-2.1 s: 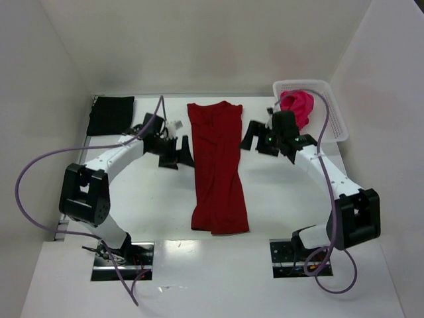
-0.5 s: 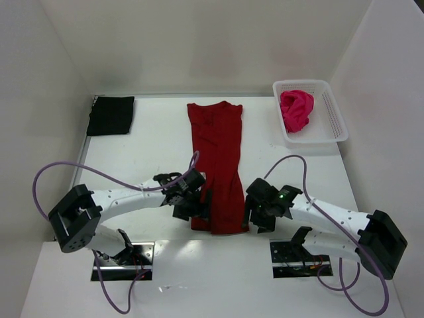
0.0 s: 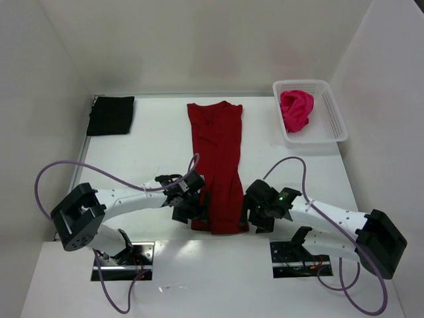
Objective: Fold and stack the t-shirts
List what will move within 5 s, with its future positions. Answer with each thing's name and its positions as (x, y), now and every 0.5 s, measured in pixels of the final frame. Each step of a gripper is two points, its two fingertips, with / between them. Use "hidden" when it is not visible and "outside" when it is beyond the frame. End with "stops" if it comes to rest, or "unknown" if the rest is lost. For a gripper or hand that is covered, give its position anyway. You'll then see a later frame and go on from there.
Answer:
dark red t-shirt: (217, 168) (217, 168) (217, 168) (217, 168) (217, 167) (216, 162) (215, 149) (215, 144) (215, 141) stops
robot's left gripper: (188, 222)/(208, 223) (185, 227)/(202, 227) (186, 225)/(203, 226) (191, 225)/(199, 225) (196, 224)/(196, 224) (196, 211)/(196, 211) (191, 184)/(191, 184) (189, 161)/(189, 161) (194, 147)/(194, 147) (187, 146)/(195, 145) (180, 138)/(195, 135)
robot's right gripper: (238, 225)/(256, 231) (238, 224)/(251, 228) (236, 222)/(248, 226) (241, 225)/(245, 226) (243, 224)/(243, 224) (233, 204)/(233, 204) (237, 177)/(237, 177) (240, 157)/(240, 157) (240, 144)/(240, 144) (235, 143)/(238, 145) (229, 129)/(245, 137)

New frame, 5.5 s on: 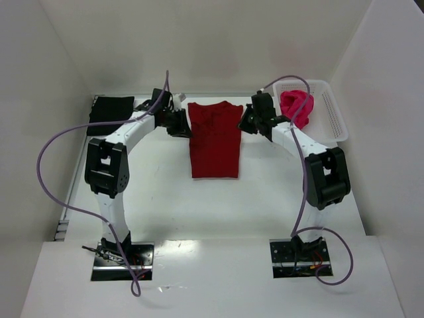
dark red t-shirt: (215, 139) (215, 139) (215, 139) (215, 139) (215, 139) (215, 139) (215, 139) (215, 139) (215, 140) (213, 147) (210, 160)
robot's left gripper: (190, 137)/(193, 136) (199, 143)/(199, 143) (195, 142)/(195, 142) (180, 139)/(193, 139) (179, 173)/(193, 172) (187, 174)/(200, 172) (185, 174)/(197, 173) (190, 175)/(195, 174) (194, 174)/(194, 174) (191, 179)/(191, 179) (188, 190)/(188, 190)
robot's right gripper: (237, 126)/(237, 126) (231, 137)/(231, 137) (235, 143)/(235, 143) (232, 131)/(244, 135) (231, 175)/(246, 179) (230, 171)/(244, 176) (229, 172)/(240, 177) (231, 173)/(236, 175) (232, 175)/(232, 175) (230, 177)/(230, 177) (232, 184)/(232, 184)

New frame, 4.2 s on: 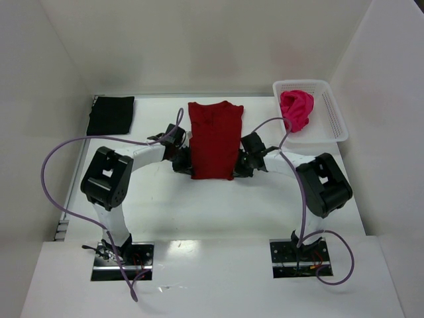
dark red t-shirt: (215, 140) (211, 152) (210, 162) (210, 162) (209, 157) (209, 154) (209, 150) stops
robot's left gripper: (194, 174)/(194, 174) (191, 183)/(191, 183) (188, 188)/(188, 188) (187, 165)/(187, 165) (183, 142)/(183, 142) (184, 139)/(184, 139) (183, 132)/(183, 132) (167, 129)/(180, 124) (168, 143)/(181, 139) (174, 144)/(185, 140) (178, 135)/(189, 131)
robot's right gripper: (232, 175)/(232, 175) (231, 178)/(231, 178) (233, 183)/(233, 183) (234, 161)/(234, 161) (229, 137)/(229, 137) (229, 132)/(229, 132) (227, 124)/(227, 124) (223, 125)/(235, 129) (227, 131)/(244, 135) (223, 129)/(239, 132) (218, 128)/(230, 130)

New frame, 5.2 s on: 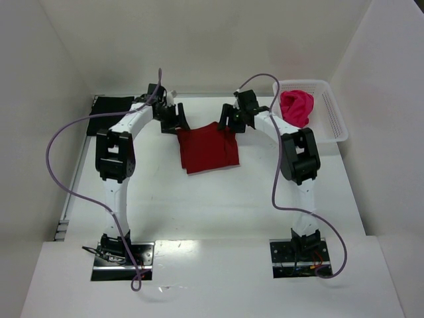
dark red t-shirt: (209, 148) (209, 148) (209, 148) (209, 148) (210, 146) (210, 142) (211, 138) stops
robot's left gripper: (177, 133)/(189, 130) (178, 138)/(188, 135) (182, 138)/(188, 135) (184, 136)/(188, 135) (188, 133)/(188, 133) (190, 121)/(190, 121) (186, 120)/(195, 116) (180, 122)/(191, 118) (186, 121)/(195, 117) (192, 121)/(201, 118) (196, 123)/(202, 120)
robot's right gripper: (217, 129)/(229, 131) (214, 123)/(222, 125) (213, 129)/(221, 130) (219, 133)/(223, 133) (221, 129)/(221, 129) (225, 118)/(225, 118) (231, 122)/(231, 122) (224, 118)/(235, 121) (224, 121)/(234, 124) (224, 126)/(233, 129) (224, 125)/(232, 128)

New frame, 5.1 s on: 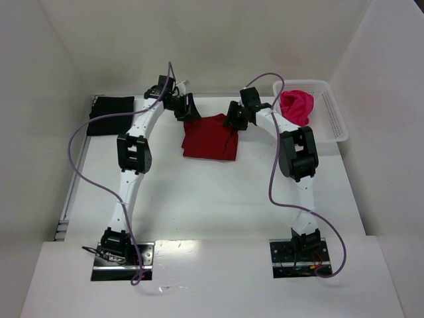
dark red t-shirt: (211, 137) (211, 136) (211, 131) (213, 125) (212, 126) (212, 126) (211, 129) (210, 135) (206, 155) (205, 172) (204, 176)
robot's left gripper: (195, 121)/(202, 119) (200, 124)/(200, 124) (195, 114)/(195, 114) (192, 107)/(192, 107) (178, 111)/(190, 105) (184, 125)/(196, 120) (191, 128)/(196, 125) (191, 137)/(191, 137) (187, 163)/(187, 163) (183, 175)/(183, 175) (177, 172)/(188, 170)
robot's right gripper: (224, 125)/(232, 128) (228, 125)/(228, 126) (228, 116)/(228, 116) (227, 103)/(229, 103) (227, 110)/(242, 115) (226, 124)/(242, 129) (223, 122)/(228, 124) (227, 135)/(227, 135) (221, 162)/(222, 162) (230, 177)/(232, 177) (229, 167)/(243, 173)

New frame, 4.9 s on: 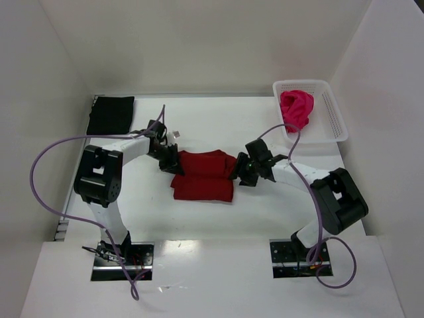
robot's left gripper: (183, 174)/(183, 174) (175, 160)/(188, 157) (194, 149)/(194, 149) (194, 164)/(194, 164) (187, 167)/(187, 167) (187, 167)/(187, 167) (187, 167)/(187, 167) (188, 167)/(188, 167) (180, 158)/(194, 158) (171, 155)/(190, 156) (168, 170)/(183, 165)
robot's right gripper: (229, 178)/(239, 183) (230, 152)/(240, 157) (218, 157)/(218, 157) (217, 167)/(217, 168) (235, 161)/(237, 162) (222, 150)/(222, 150) (213, 177)/(213, 177) (239, 165)/(240, 165) (230, 156)/(245, 160) (233, 151)/(252, 156) (225, 155)/(234, 156)

